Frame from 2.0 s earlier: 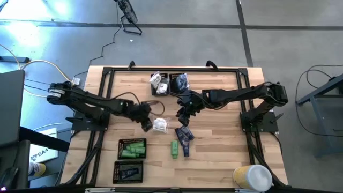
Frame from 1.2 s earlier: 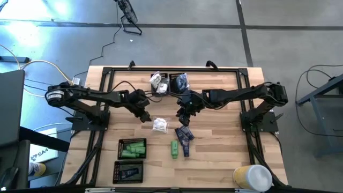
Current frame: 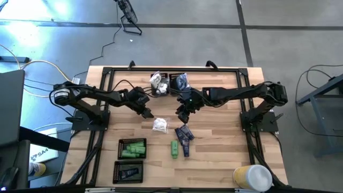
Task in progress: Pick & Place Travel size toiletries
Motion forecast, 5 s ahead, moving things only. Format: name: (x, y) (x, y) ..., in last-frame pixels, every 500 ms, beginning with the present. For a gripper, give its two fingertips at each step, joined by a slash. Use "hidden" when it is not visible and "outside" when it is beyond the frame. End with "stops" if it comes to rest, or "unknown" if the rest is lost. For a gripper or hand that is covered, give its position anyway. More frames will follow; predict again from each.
clear bag of white items: (160, 125) (160, 125) (160, 125) (161, 126) (161, 127) (165, 121) (167, 105) (167, 91) (161, 80) stops
robot's left gripper: (151, 115)/(154, 117) (153, 119)/(156, 121) (156, 119)/(158, 121) (156, 120)/(157, 121) (156, 121)/(156, 121) (162, 117)/(162, 117) (165, 108)/(165, 108) (164, 89)/(164, 89) (157, 76)/(157, 76) (157, 80)/(157, 80) (156, 79)/(158, 81)

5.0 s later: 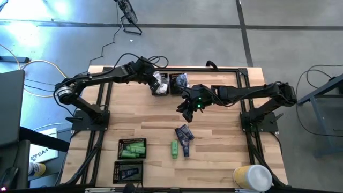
robot's left gripper: (156, 79)/(158, 81) (162, 78)/(164, 80) (164, 80)/(164, 80) (169, 94)/(169, 94) (170, 109)/(170, 109) (170, 118)/(170, 118) (156, 114)/(156, 114) (143, 113)/(143, 113) (138, 112)/(138, 112) stops
robot's right gripper: (177, 110)/(178, 108) (177, 111)/(178, 108) (177, 112)/(178, 109) (177, 112)/(178, 109) (177, 115)/(178, 112) (178, 118)/(178, 115) (176, 110)/(177, 107) (176, 109)/(178, 107) (184, 120)/(184, 120) (192, 125)/(192, 125) (187, 124)/(187, 124)

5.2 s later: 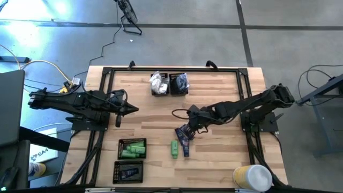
robot's left gripper: (139, 109)/(139, 109) (139, 109)/(139, 109) (139, 108)/(139, 108) (139, 108)/(139, 108) (139, 108)/(139, 108) (139, 108)/(139, 108) (138, 108)/(138, 108) (138, 108)/(138, 108) (138, 108)/(138, 108) (138, 108)/(138, 108) (139, 101)/(139, 101)
robot's right gripper: (188, 125)/(188, 125) (189, 137)/(195, 130) (189, 140)/(195, 133) (189, 139)/(194, 133) (189, 139)/(194, 134) (189, 139)/(194, 134) (189, 140)/(194, 134) (189, 140)/(194, 134) (190, 139)/(194, 135) (190, 139)/(193, 136) (191, 132)/(193, 129)

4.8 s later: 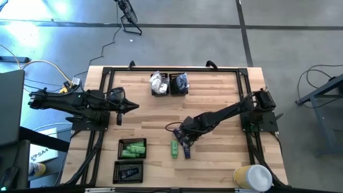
dark blue tube: (185, 131) (182, 123) (178, 115) (175, 108) (175, 108) (175, 108) (174, 108) (172, 109) stops
robot's left gripper: (139, 106)/(139, 106) (138, 99)/(138, 99) (148, 105)/(148, 105) (160, 98)/(160, 98) (163, 96)/(164, 95) (167, 98)/(167, 98) (168, 102)/(169, 103) (167, 103)/(169, 103) (168, 106)/(170, 107) stops
robot's right gripper: (191, 136)/(194, 133) (185, 122)/(188, 119) (177, 115)/(180, 112) (177, 115)/(180, 112) (177, 115)/(180, 111) (177, 114)/(180, 111) (177, 115)/(180, 111) (176, 117)/(178, 113) stops

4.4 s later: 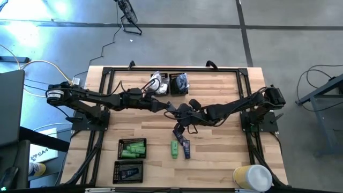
dark blue tube: (172, 109) (172, 110) (171, 110) (171, 110) (171, 110) (171, 110) (171, 109) (167, 111) (155, 116) (147, 122) (141, 140)
robot's left gripper: (168, 105)/(170, 106) (168, 105)/(170, 106) (167, 106)/(169, 107) (167, 107)/(168, 107) (168, 106)/(168, 106) (168, 106)/(168, 106) (168, 106)/(168, 106) (167, 104)/(167, 104) (152, 113)/(152, 113) (143, 114)/(143, 114) (141, 136)/(141, 136)
robot's right gripper: (175, 116)/(178, 112) (175, 117)/(178, 113) (175, 117)/(177, 114) (174, 117)/(177, 114) (174, 117)/(177, 114) (174, 118)/(177, 113) (175, 125)/(180, 115) (183, 116)/(189, 107) (184, 110)/(189, 104) (184, 108)/(188, 102) (185, 108)/(189, 101)

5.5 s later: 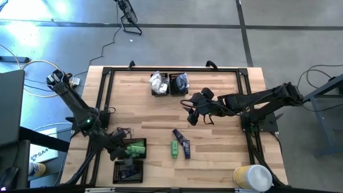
dark blue tube: (128, 161) (121, 172) stops
robot's left gripper: (129, 157)/(129, 157) (122, 161)/(122, 161) (123, 162)/(123, 162) (123, 161)/(125, 165) (124, 163)/(125, 167) (124, 163)/(125, 167) (132, 156)/(131, 161) (148, 127)/(149, 132) (154, 111)/(156, 115) (158, 105)/(158, 110) (159, 105)/(159, 110)
robot's right gripper: (185, 107)/(189, 101) (185, 107)/(189, 101) (185, 106)/(189, 99) (185, 106)/(189, 99) (185, 106)/(189, 99) (184, 105)/(188, 99) (183, 106)/(188, 99) (183, 111)/(187, 105) (184, 111)/(189, 106) (187, 112)/(193, 108) (191, 111)/(197, 108)

